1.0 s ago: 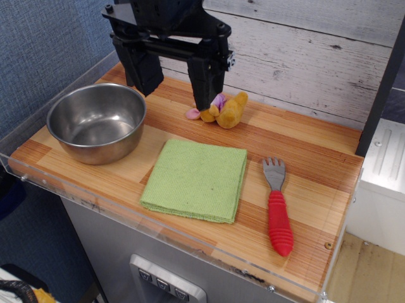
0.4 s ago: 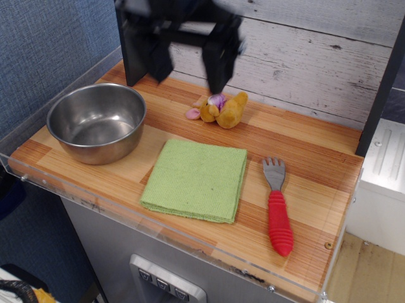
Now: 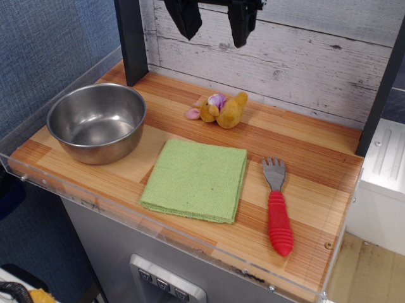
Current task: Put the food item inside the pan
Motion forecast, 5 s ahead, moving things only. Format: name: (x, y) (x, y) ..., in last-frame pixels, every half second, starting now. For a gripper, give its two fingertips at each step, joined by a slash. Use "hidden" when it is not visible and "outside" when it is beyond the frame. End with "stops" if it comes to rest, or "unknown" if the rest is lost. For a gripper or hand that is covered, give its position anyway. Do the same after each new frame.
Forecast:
yellow plush toy: (221, 111) (221, 111) (221, 111) (221, 111) (222, 113) (224, 115) (227, 100) (226, 59) (165, 38) (114, 62) (89, 82)
black robot gripper: (189, 39)/(239, 47) (194, 63)/(238, 73) (200, 88)/(240, 98) (202, 104)/(240, 114) (206, 108)/(232, 115) (210, 111)/(223, 114) (212, 97)/(222, 99) (209, 54)/(220, 56) (144, 29)/(156, 32) (94, 55)/(106, 58) (70, 79)/(82, 80)

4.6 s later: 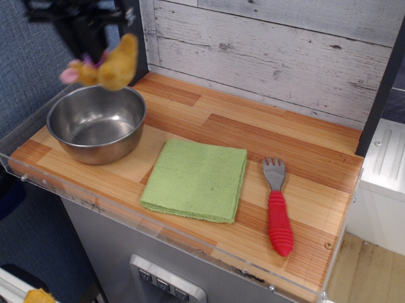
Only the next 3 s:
yellow plush toy: (104, 66) (85, 86) (66, 106) (90, 124) (101, 132) stops
black robot gripper: (84, 61)/(96, 63) (66, 83)/(78, 85) (48, 105)/(59, 106) (76, 124)/(87, 125) (88, 133)/(99, 134) (81, 134)/(101, 134) (74, 133)/(110, 131)

